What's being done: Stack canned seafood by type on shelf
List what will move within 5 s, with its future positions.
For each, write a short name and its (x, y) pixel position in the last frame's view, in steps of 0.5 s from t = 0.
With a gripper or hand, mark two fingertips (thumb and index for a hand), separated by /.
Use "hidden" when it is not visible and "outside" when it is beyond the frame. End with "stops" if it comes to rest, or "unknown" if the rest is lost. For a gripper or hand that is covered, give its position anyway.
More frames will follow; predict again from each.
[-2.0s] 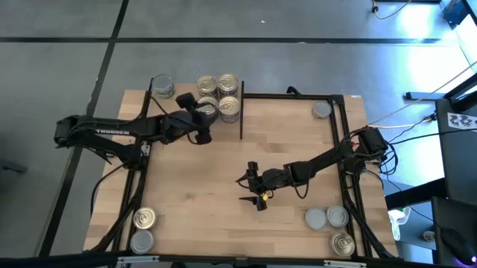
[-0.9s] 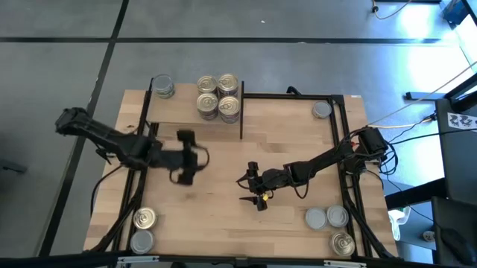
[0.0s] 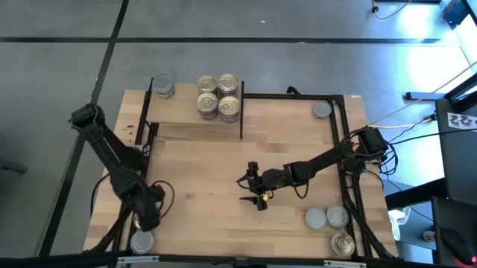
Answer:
gold-lidded short can: (145, 218) hidden hidden hidden hidden hidden (216, 202) (215, 200) (213, 194) stops
robot's left gripper: (142, 208)/(147, 220) (145, 202)/(148, 214) (170, 192)/(173, 204) (197, 188)/(197, 201) (226, 178)/(226, 191) (215, 192)/(214, 204) (213, 201)/(213, 206) (212, 197)/(212, 199) (209, 191)/(209, 192) stops
robot's right gripper: (239, 198)/(236, 182) (239, 198)/(236, 182) (239, 198)/(236, 182) (239, 198)/(236, 182) (238, 198)/(235, 182) (238, 201)/(234, 185) (235, 202)/(232, 186) (237, 206)/(232, 190) (231, 206)/(226, 190) (225, 200)/(218, 189) (225, 198)/(217, 189)

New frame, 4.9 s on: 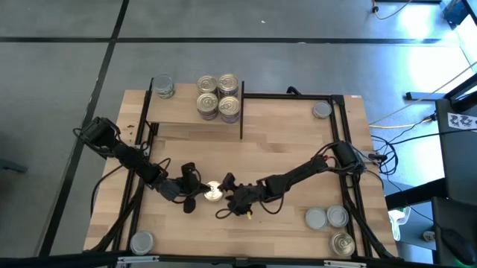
robot's right gripper: (225, 198)/(218, 188) (223, 195)/(215, 188) (223, 193)/(215, 185) (220, 190)/(212, 182) (216, 192)/(209, 183) (215, 191)/(209, 181) (215, 192)/(209, 181) (215, 192)/(209, 182) (215, 191)/(209, 181) (216, 194)/(209, 184) (220, 195)/(214, 184)

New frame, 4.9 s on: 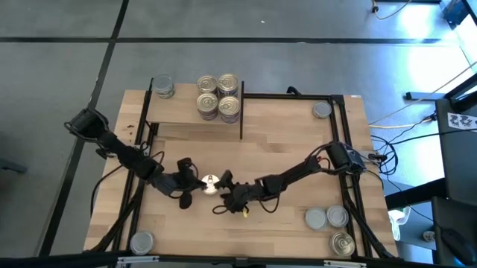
gold-lidded short can: (210, 185) (209, 182) (208, 180) (207, 179) (206, 180) (222, 182) (225, 184) (224, 184) (219, 181) (216, 176) (213, 166)
robot's left gripper: (206, 184)/(206, 184) (206, 173)/(206, 173) (206, 170)/(206, 170) (206, 170)/(206, 170) (206, 170)/(206, 171) (212, 182)/(211, 192) (217, 175)/(216, 187) (218, 175)/(217, 187) (218, 174)/(217, 186) (219, 174)/(218, 183) (214, 168)/(215, 178)
robot's right gripper: (219, 194)/(214, 184) (219, 191)/(213, 181) (215, 187)/(210, 175) (213, 184)/(209, 173) (212, 183)/(210, 175) (225, 186)/(223, 177) (230, 190)/(230, 181) (226, 186)/(227, 176) (224, 179)/(225, 169) (219, 181)/(220, 171) (234, 192)/(232, 171)

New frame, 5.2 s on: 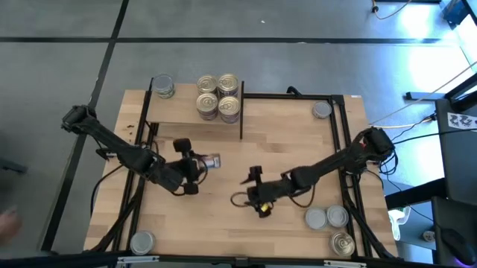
gold-lidded short can: (212, 162) (198, 130) (189, 119) (183, 112) hidden hidden hidden hidden hidden hidden hidden
hand on the left: (15, 209)/(20, 219) (57, 169)/(63, 175) (29, 109)/(34, 114) (18, 59)/(23, 64) (35, 31)/(42, 35) (46, 16)/(51, 21) (29, 15)/(34, 20) (21, 15)/(26, 20) (19, 11)/(22, 16) (12, 6)/(16, 10) (6, 2)/(10, 4)
hand on the right: outside outside outside outside outside (48, 14)/(55, 18) (37, 15)/(43, 21) outside outside outside outside
robot's left gripper: (208, 157)/(210, 166) (194, 125)/(198, 133) (174, 111)/(180, 119) (179, 105)/(183, 112) (175, 99)/(179, 107) (178, 101)/(183, 114) (182, 105)/(187, 118) (182, 106)/(187, 119) (182, 109)/(186, 122) (176, 104)/(180, 117) (181, 93)/(183, 106)

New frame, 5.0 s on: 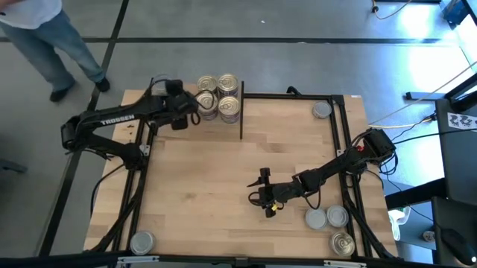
robot's left gripper: (181, 93)/(183, 106) (180, 86)/(184, 99) (183, 88)/(188, 101) (181, 128)/(187, 142) (179, 158)/(184, 172) (166, 201)/(169, 216) (144, 234)/(148, 246) (141, 236)/(142, 246) (147, 229)/(147, 238) (163, 218)/(163, 227) (182, 201)/(182, 209)

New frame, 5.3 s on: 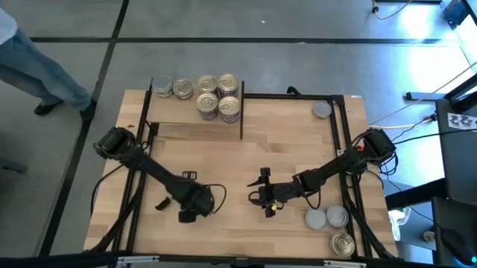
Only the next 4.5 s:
robot's left gripper: (191, 191)/(191, 199) (212, 181)/(211, 189) (215, 180)/(214, 189) (211, 180)/(212, 189) (217, 174)/(218, 187) (217, 176)/(218, 189) (217, 180)/(217, 192) (211, 179)/(212, 188) (208, 175)/(209, 185) (208, 175)/(209, 184)
robot's right gripper: (248, 199)/(247, 187) (248, 199)/(247, 187) (250, 199)/(248, 187) (248, 199)/(247, 186) (248, 199)/(246, 187) (247, 199)/(246, 187) (247, 200)/(246, 187) (244, 201)/(242, 188) (225, 191)/(221, 180) (223, 187)/(218, 178)

